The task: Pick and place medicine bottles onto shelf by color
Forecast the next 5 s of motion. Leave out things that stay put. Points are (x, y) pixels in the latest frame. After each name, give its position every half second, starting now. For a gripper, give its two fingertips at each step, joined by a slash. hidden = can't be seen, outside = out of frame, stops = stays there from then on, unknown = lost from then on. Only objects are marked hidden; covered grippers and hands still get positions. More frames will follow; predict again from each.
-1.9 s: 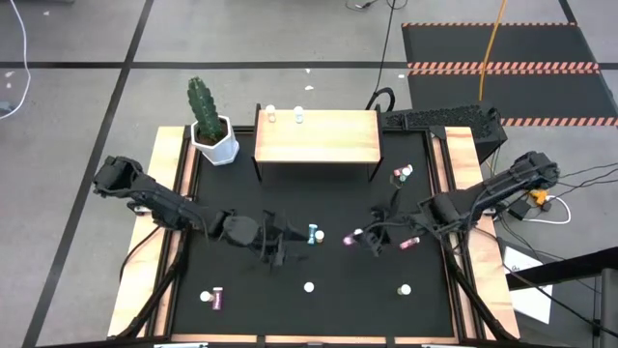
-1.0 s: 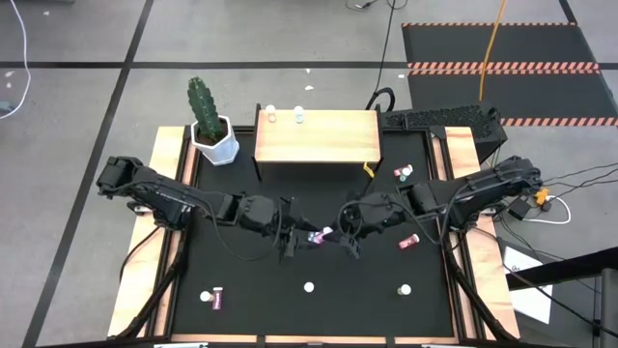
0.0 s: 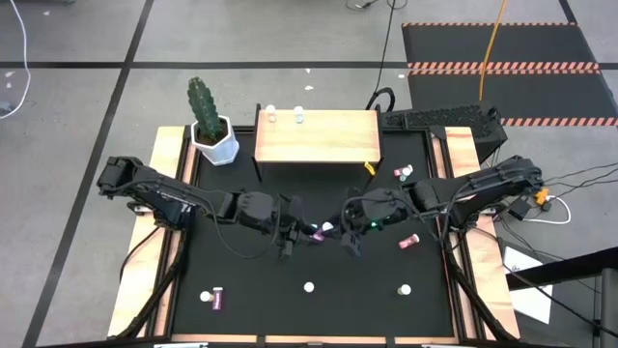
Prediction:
purple bottle with white cap: (323, 231) (325, 220) (325, 215) (325, 210) (326, 197) (328, 155) (321, 123) (317, 112) stops
left gripper: (321, 231)/(318, 240) (323, 220)/(321, 230) (324, 215)/(322, 225) (325, 210)/(323, 220) (324, 203)/(322, 213) (317, 187)/(314, 201) (285, 152)/(291, 167) (258, 132)/(271, 145) stops
right gripper: (324, 225)/(325, 236) (341, 184)/(342, 204) (336, 189)/(336, 207) (331, 194)/(331, 209) (328, 189)/(326, 203) (329, 146)/(323, 158) (323, 114)/(317, 125) (318, 103)/(312, 112) (319, 105)/(313, 113) (321, 106)/(315, 115) (324, 101)/(317, 111)

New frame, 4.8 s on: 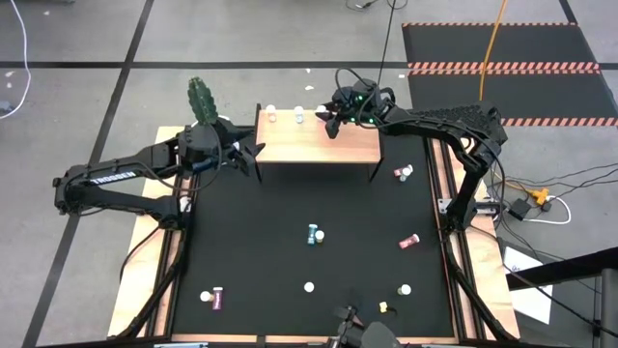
left gripper: (253, 130)/(266, 144) (255, 133)/(266, 147) (252, 153)/(262, 170) (269, 177)/(275, 196) (292, 201)/(293, 221) (317, 220)/(314, 240) (347, 224)/(347, 245) (371, 234)/(369, 258) (397, 246)/(391, 270) (408, 266)/(399, 288) (407, 276)/(396, 296)
right gripper: (323, 105)/(316, 115) (325, 95)/(319, 106) (338, 109)/(333, 123) (350, 145)/(346, 159) (362, 185)/(357, 197) (378, 213)/(374, 223) (405, 197)/(399, 207) (401, 204)/(396, 215) (402, 204)/(398, 213) (404, 205)/(400, 214) (403, 209)/(400, 218)

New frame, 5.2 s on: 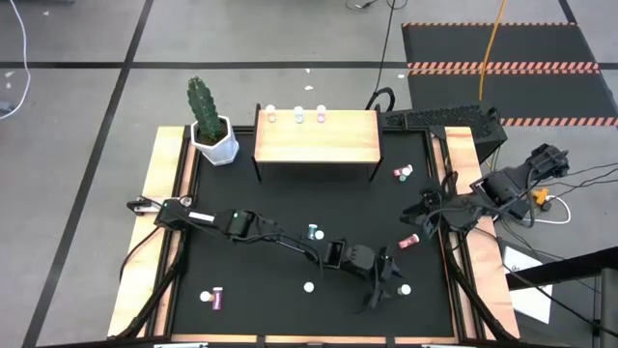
yellow bottle with white cap: (404, 290) (401, 291) (401, 292) (402, 292) (402, 292) (402, 291) (403, 291) (403, 291) (403, 291) (403, 288) (408, 279)
left gripper: (406, 277)/(395, 298) (403, 283)/(391, 304) (403, 280)/(392, 301) (402, 277)/(393, 299) (402, 280)/(392, 302) (403, 282)/(394, 300) (404, 281)/(396, 297) (403, 282)/(395, 297) (403, 283)/(395, 299) (404, 282)/(399, 293) (409, 274)/(405, 283)
right gripper: (402, 211)/(399, 219) (400, 224)/(396, 233) (399, 225)/(395, 233) (398, 226)/(394, 234) (397, 226)/(393, 234) (397, 226)/(393, 234) (397, 226)/(393, 234) (397, 226)/(393, 234) (397, 226)/(393, 234) (396, 226)/(392, 234) (397, 219)/(393, 228)

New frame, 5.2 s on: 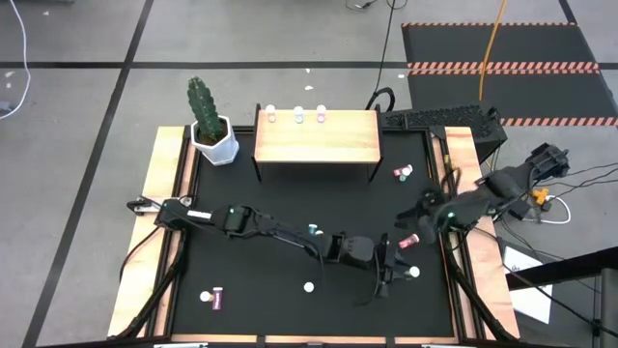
yellow bottle with white cap: (411, 274) (408, 222) (402, 182) (397, 166) (395, 173) (396, 177) (395, 178) (394, 179) (389, 180) (390, 179) (391, 172)
left gripper: (412, 269)/(408, 278) (409, 213)/(407, 223) (406, 172)/(404, 181) (399, 156)/(397, 165) (398, 163)/(394, 172) (397, 167)/(393, 176) (390, 158)/(386, 174) (395, 175)/(389, 196) (391, 178)/(386, 191) stops
right gripper: (397, 216)/(394, 225) (416, 180)/(416, 193) (433, 157)/(434, 170) (407, 167)/(408, 186) (398, 167)/(394, 181) (397, 170)/(393, 180) (396, 172)/(391, 180) (395, 173)/(390, 182) (390, 176)/(385, 186) (391, 175)/(386, 185) (391, 169)/(388, 187)

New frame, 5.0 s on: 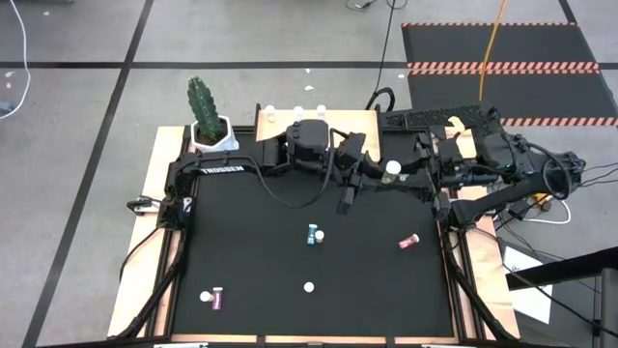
yellow bottle with white cap: (391, 172) (388, 177) (387, 178) (386, 179) (374, 161) (356, 132) (341, 109) (344, 114) stops
left gripper: (390, 176)/(386, 187) (386, 177)/(382, 187) (385, 178)/(382, 188) (385, 179)/(381, 189) (360, 164)/(359, 175) (320, 138)/(323, 152) (285, 121)/(292, 136) (272, 131)/(280, 146) (271, 130)/(279, 145) (262, 124)/(271, 139) (252, 130)/(262, 144)
right gripper: (391, 169)/(388, 187) (386, 163)/(390, 188) (387, 167)/(389, 185) (388, 171)/(388, 183) (377, 153)/(374, 164) (357, 123)/(353, 133) (343, 101)/(337, 110) (346, 105)/(339, 114) (348, 104)/(341, 113) (353, 97)/(344, 105) (357, 109)/(347, 119)

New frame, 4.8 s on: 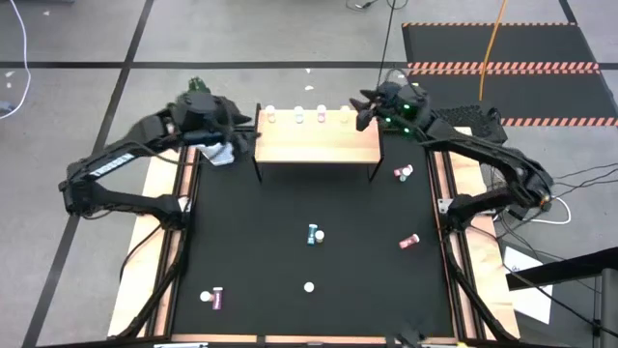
left gripper: (252, 119)/(262, 134) (251, 142)/(262, 155) (257, 193)/(267, 207) (258, 244)/(255, 260) (278, 247)/(271, 265) (314, 228)/(311, 247) (365, 203)/(368, 219) (400, 207)/(401, 224) (408, 216)/(409, 236) (406, 226)/(407, 246) (403, 235)/(405, 252)
right gripper: (360, 91)/(350, 100) (353, 129)/(344, 142) (348, 182)/(346, 198) (353, 222)/(352, 236) (371, 221)/(367, 231) (388, 211)/(384, 219) (399, 205)/(398, 216) (401, 205)/(401, 217) (406, 204)/(406, 215) stops

